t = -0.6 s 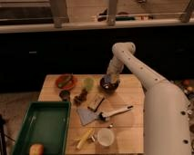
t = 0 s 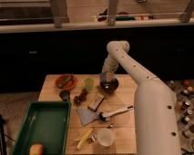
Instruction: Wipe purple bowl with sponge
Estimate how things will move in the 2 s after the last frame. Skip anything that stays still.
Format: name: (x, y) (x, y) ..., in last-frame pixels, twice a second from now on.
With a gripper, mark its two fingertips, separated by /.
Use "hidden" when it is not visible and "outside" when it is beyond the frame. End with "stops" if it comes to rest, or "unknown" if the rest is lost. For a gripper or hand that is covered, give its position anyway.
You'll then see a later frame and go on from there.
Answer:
blue sponge: (104, 78) (104, 83) (108, 82) (109, 79) (107, 76)
robot's right gripper: (104, 80)/(103, 79) (103, 85)/(103, 84) (109, 85)/(109, 84) (110, 80)/(110, 79) (105, 79)/(104, 78)

